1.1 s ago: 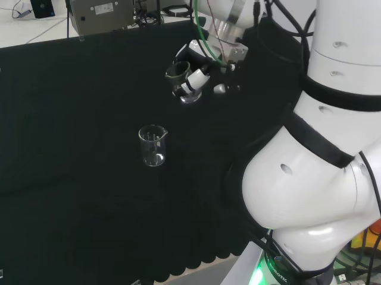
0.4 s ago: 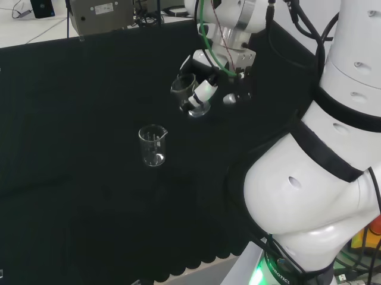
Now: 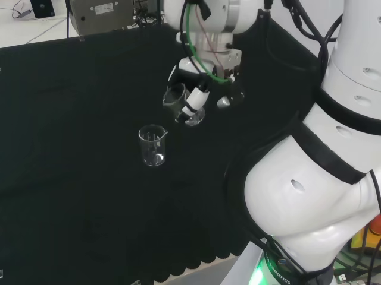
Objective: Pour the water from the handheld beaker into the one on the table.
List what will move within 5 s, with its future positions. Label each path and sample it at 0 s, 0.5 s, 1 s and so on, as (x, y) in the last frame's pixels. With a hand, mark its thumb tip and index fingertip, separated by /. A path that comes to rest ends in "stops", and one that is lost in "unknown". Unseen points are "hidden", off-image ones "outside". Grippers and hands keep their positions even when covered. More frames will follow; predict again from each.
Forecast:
clear glass beaker: (184, 105) (182, 120) (180, 121) (178, 120) (178, 119) (177, 119) (176, 118) (173, 118) (171, 117) stops
black and white robot hand: (180, 119)/(172, 91) (180, 134)/(169, 110) (178, 136)/(166, 113) (176, 134)/(164, 112) (175, 134)/(163, 112) (174, 134)/(163, 112) (173, 133)/(161, 113) (170, 132)/(159, 113) stops

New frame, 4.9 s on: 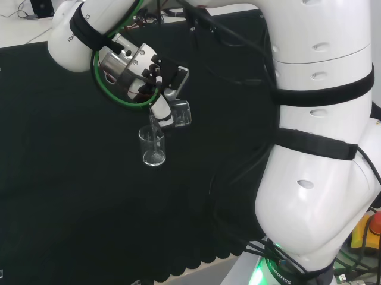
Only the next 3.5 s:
black and white robot hand: (168, 131)/(157, 112) (168, 131)/(157, 112) (168, 131)/(156, 111) (167, 131)/(155, 112) (167, 129)/(156, 110) (167, 127)/(156, 108) (169, 126)/(156, 104) (171, 124)/(156, 102)

